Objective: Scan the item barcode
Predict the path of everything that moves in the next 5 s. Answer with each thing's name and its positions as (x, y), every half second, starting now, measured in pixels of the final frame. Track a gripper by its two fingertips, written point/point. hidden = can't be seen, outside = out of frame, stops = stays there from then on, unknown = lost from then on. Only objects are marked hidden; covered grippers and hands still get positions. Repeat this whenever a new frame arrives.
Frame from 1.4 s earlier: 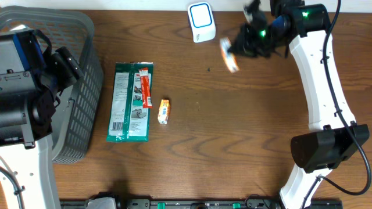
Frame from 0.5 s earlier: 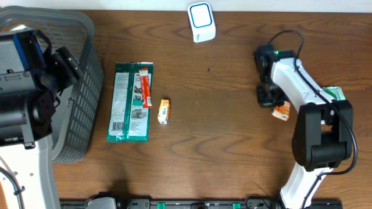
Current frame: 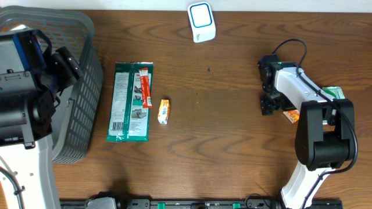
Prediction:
small orange box: (294, 113) (296, 114) (299, 115) (301, 115) stops
small orange box: (164, 111) (164, 111) (164, 111) (164, 111) (164, 111) (164, 111) (165, 111) (173, 106) (178, 102) stops
robot's right gripper: (274, 113)/(302, 109) (267, 109)/(269, 109) (271, 109)/(276, 109) (283, 118)/(294, 119) (216, 101)/(236, 104) (174, 104)/(196, 103) (152, 106)/(176, 101) (159, 117)/(182, 111) (198, 101)/(225, 99) (175, 105)/(193, 92) (175, 108)/(186, 94)

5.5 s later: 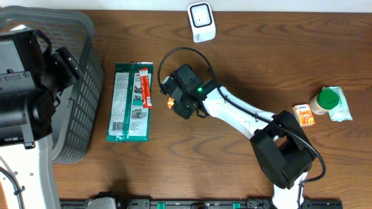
small orange box: (177, 105) (206, 102) (209, 105) (213, 109) (212, 109) (217, 106) (217, 106) (217, 106) hidden hidden hidden
robot's right gripper: (179, 106)/(179, 106) (206, 100)/(206, 100) (214, 108)/(214, 108) (215, 107)/(218, 106) (211, 107)/(235, 102) (217, 92)/(243, 86) (204, 88)/(224, 82) (205, 105)/(215, 101) (203, 112)/(214, 105) (201, 111)/(214, 104) (195, 110)/(218, 98)

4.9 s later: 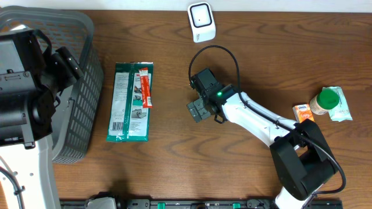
small orange box: hidden hidden hidden hidden hidden hidden (228, 87) (225, 65) (209, 22) (201, 2) (201, 3)
robot's right gripper: (195, 110)/(218, 98) (200, 107)/(213, 100) (211, 104)/(220, 99) (215, 106)/(221, 103) (215, 106)/(219, 104) (216, 108)/(216, 108) (226, 93)/(226, 93) (225, 70)/(225, 70) (210, 8)/(210, 8) outside (204, 10)/(204, 10)

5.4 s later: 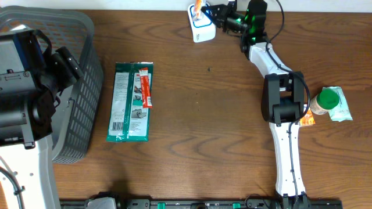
small orange box: (199, 8) (232, 43) (265, 77) (274, 92) (278, 102) stops
red stick sachet: (145, 88) (145, 88) (145, 88) (145, 88) (145, 88) (145, 88) (146, 88) (147, 88) (150, 88) (157, 86) (162, 85)
robot's right gripper: (202, 8)/(202, 8) outside (259, 70)/(259, 70) (279, 92)/(280, 92) (276, 97)/(305, 100) (247, 71)/(272, 75) (155, 85)/(176, 76) (138, 89)/(162, 78) (145, 92)/(158, 87) (171, 90)/(175, 89) (191, 101)/(204, 97)

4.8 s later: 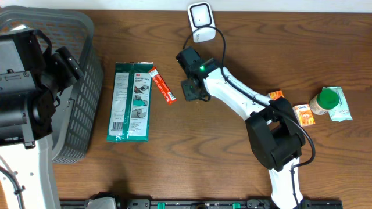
red stick sachet: (162, 85) (162, 85) (162, 85) (162, 85) (162, 85) (162, 85) (162, 85) (162, 85) (163, 86) (163, 85) (176, 100)
robot's right gripper: (190, 95)/(199, 92) (188, 105)/(209, 99) (187, 105)/(207, 99) (170, 94)/(187, 89) (162, 95)/(179, 87) (162, 94)/(180, 84) (163, 97)/(181, 87) (160, 101)/(176, 91) (157, 91)/(172, 82) (167, 90)/(169, 89) (189, 113)/(189, 113)

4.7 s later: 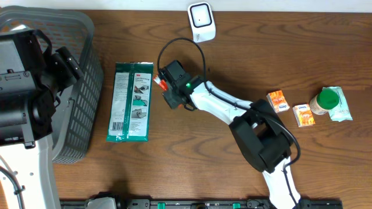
red stick sachet: (168, 92) (180, 104) (193, 117) (194, 119) (194, 119) (195, 119) (197, 118) (200, 117) (218, 119) (214, 123) (208, 127)
robot's right gripper: (172, 94)/(172, 94) (195, 120)/(195, 120) (192, 130)/(207, 120) (189, 126)/(206, 114) (180, 114)/(200, 101) (171, 103)/(192, 89) (180, 114)/(194, 105) (197, 111)/(213, 102) (217, 116)/(236, 109) (199, 133)/(219, 127) (190, 139)/(214, 131)

